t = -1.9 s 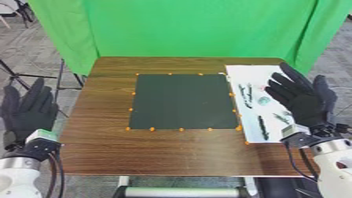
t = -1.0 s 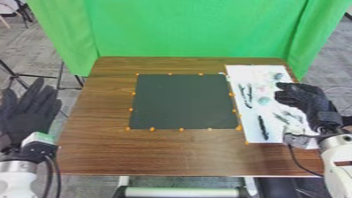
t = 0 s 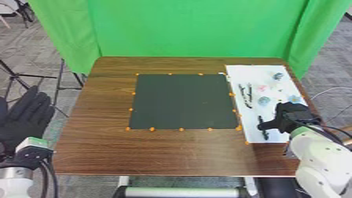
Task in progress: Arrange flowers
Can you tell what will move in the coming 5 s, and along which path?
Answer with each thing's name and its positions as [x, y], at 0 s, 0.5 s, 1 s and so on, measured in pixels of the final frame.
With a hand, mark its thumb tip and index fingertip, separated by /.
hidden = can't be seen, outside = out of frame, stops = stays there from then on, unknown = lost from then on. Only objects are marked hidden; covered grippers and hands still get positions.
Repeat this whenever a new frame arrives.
dark green straight leafy sprig: [263, 128] [263, 128] [263, 128] [260, 125] [244, 113] [205, 105] [170, 108] [158, 114] [156, 115] stops
left: [1, 98]/[35, 86] [1, 98]/[35, 87] [1, 99]/[35, 87] [0, 99]/[35, 88] [0, 99]/[34, 88] [0, 104]/[20, 91] [6, 103]/[30, 91] [17, 95]/[47, 86] [28, 93]/[56, 85] stops
right: [259, 127]/[279, 106] [261, 129]/[270, 113] [262, 131]/[261, 121] [258, 127]/[260, 120] [243, 116]/[245, 107] [203, 109]/[206, 100] [169, 112]/[171, 104] [158, 117]/[159, 108] [156, 119]/[158, 110] [155, 119]/[157, 110] [150, 117]/[156, 108]

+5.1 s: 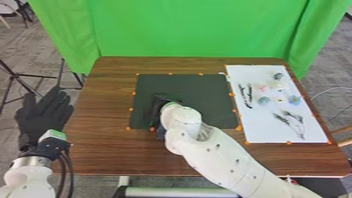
branched green sprig with buds: [290, 123] [290, 123] hidden hidden hidden [290, 122] [293, 116] [283, 104] [250, 95] [208, 101] [187, 109]
left: [29, 93]/[58, 86] [18, 96]/[48, 87] [6, 98]/[39, 87] [4, 100]/[36, 89] [2, 103]/[34, 91] [0, 104]/[32, 92] [1, 103]/[33, 91] [1, 103]/[33, 92] [2, 102]/[34, 92] [4, 102]/[37, 92] [12, 99]/[43, 90]
right: [149, 117]/[156, 107] [161, 104]/[174, 93] [227, 92]/[245, 79] [250, 106]/[264, 94] [273, 121]/[282, 110] [291, 131]/[297, 121] [291, 127]/[296, 118] [279, 116]/[284, 110] [245, 107]/[252, 101] [207, 112]/[211, 105] [187, 119]/[190, 112]

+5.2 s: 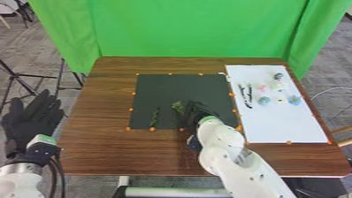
left: [17, 98]/[47, 89] [19, 96]/[49, 88] [17, 97]/[47, 89] [15, 99]/[45, 91] [13, 100]/[43, 92] [5, 102]/[37, 93] [4, 104]/[36, 94] [6, 105]/[38, 95] [8, 105]/[40, 96] stops
right: [184, 123]/[186, 115] [181, 123]/[184, 115] [179, 124]/[184, 115] [179, 122]/[187, 111] [179, 119]/[190, 107] [220, 99]/[234, 88] [238, 99]/[248, 90] [242, 100]/[246, 92] [243, 99]/[246, 92] [241, 101]/[245, 94] [242, 96]/[248, 90]

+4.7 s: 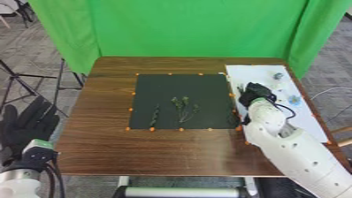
dark V-shaped sprig: [244, 97] [250, 86] [227, 90] [215, 108] [210, 115] stops
right: [240, 102]/[244, 95] [244, 92]/[251, 87] [218, 98]/[225, 91] [211, 114]/[214, 107] [207, 121]/[209, 112] [207, 118]/[212, 110] [213, 109]/[222, 99] [234, 103]/[244, 92] [261, 103]/[267, 93] [260, 109]/[265, 100] [255, 109]/[259, 100]

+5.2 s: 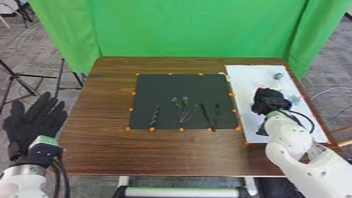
round pale blue flower: hidden [192, 82] [153, 100] [148, 102] [145, 104] [147, 114] stops
left: [17, 100]/[48, 92] [20, 103]/[51, 95] [32, 97]/[60, 91] [32, 95]/[61, 89] [33, 94]/[61, 89] [36, 95]/[61, 90] [29, 99]/[56, 92] [23, 102]/[51, 94] [17, 106]/[46, 97] [18, 109]/[47, 100] [18, 109]/[48, 100]
right: [253, 109]/[257, 101] [195, 87]/[195, 79] [153, 105]/[153, 96] [149, 106]/[147, 97] [146, 108]/[145, 99] [148, 113]/[145, 103] [187, 108]/[187, 97] [226, 103]/[228, 92] [265, 98]/[270, 86] [275, 108]/[280, 96] [278, 102]/[283, 93]

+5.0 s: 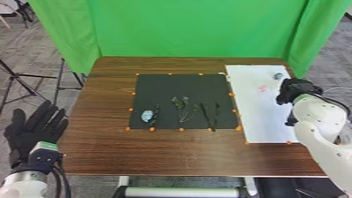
small white flower with dark centre: [280, 100] [280, 100] [277, 102] [244, 86] [179, 81] [166, 89] [161, 92] [160, 97] [159, 101] stops
left: [18, 109]/[48, 100] [19, 109]/[49, 101] [20, 109]/[50, 102] [17, 109]/[47, 101] [24, 108]/[54, 100] [37, 100]/[65, 94] [42, 98]/[70, 91] [42, 98]/[69, 92] [42, 99]/[70, 93] [42, 100]/[70, 94] [40, 102]/[68, 96]
right: [278, 102]/[283, 93] [279, 107]/[281, 98] [276, 108]/[279, 100] [245, 92]/[247, 84] [182, 86]/[182, 78] [168, 92]/[167, 84] [163, 96]/[162, 88] [162, 101]/[162, 92] [161, 105]/[160, 96] [159, 106]/[160, 96] [167, 97]/[168, 85]

